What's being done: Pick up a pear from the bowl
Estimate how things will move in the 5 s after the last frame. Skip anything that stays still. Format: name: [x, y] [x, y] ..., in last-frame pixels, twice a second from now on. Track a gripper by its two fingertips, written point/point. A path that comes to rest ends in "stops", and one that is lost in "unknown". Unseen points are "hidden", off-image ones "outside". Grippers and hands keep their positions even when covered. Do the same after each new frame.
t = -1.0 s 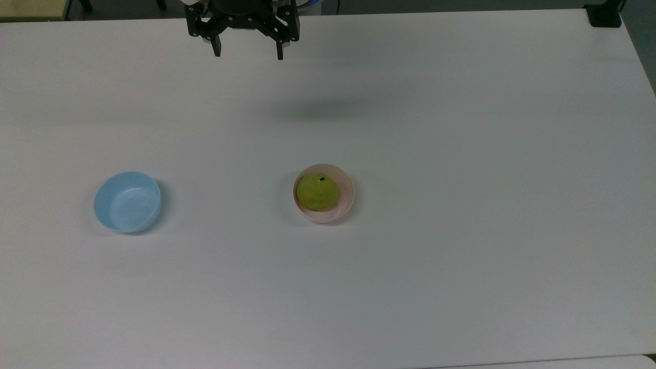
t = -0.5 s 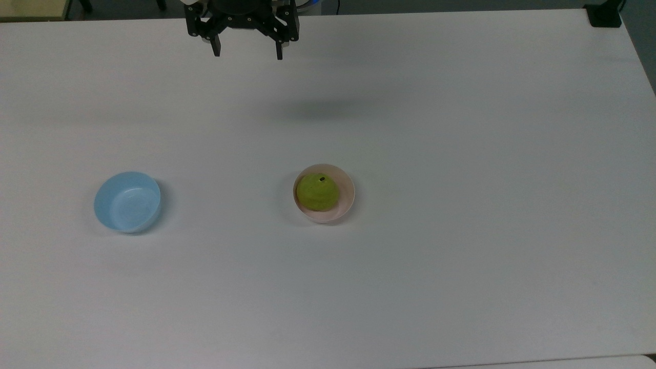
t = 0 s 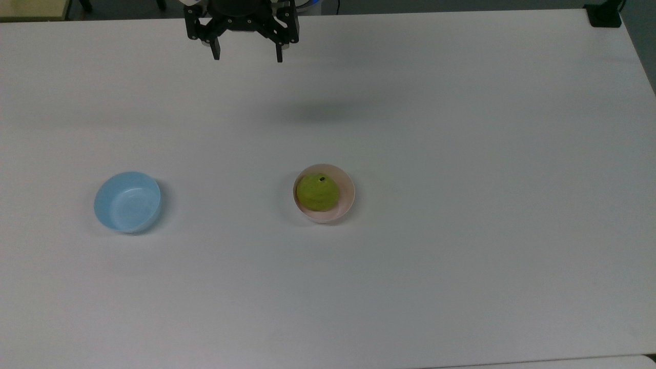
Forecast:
green pear: [318, 192] [318, 192] [318, 192] [318, 192] [319, 192] [320, 192] [321, 188] [315, 170] [289, 160] [247, 178] [226, 198]
gripper: [219, 56]/[276, 57] [239, 93]/[293, 90] [290, 154]/[337, 147] [301, 178]/[346, 171] [302, 184]/[346, 177] [304, 189]/[342, 183] [306, 190]/[341, 184] [303, 166]/[342, 160] [259, 153]/[301, 150] [200, 163]/[241, 162] [211, 196]/[249, 194]

